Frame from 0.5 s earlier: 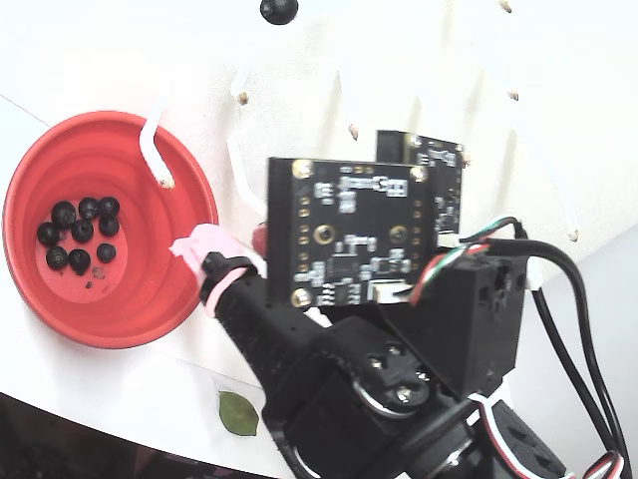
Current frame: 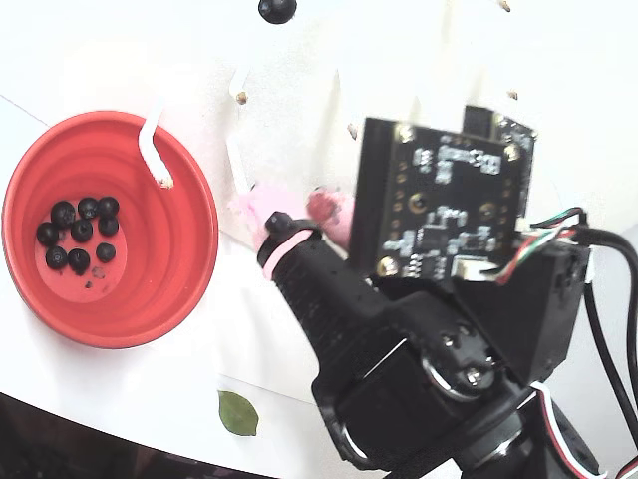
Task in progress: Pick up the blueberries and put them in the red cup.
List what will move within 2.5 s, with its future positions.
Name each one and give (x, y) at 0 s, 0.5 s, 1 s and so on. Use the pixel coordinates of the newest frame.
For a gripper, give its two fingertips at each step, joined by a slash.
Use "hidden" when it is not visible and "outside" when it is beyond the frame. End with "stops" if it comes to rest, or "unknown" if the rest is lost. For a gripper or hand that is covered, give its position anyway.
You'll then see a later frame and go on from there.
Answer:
pink-tipped robot gripper: (240, 203)/(317, 204) (249, 156)/(332, 160) (258, 110)/(348, 117) (262, 68)/(356, 76) (243, 43)/(334, 48) (225, 18)/(312, 20)

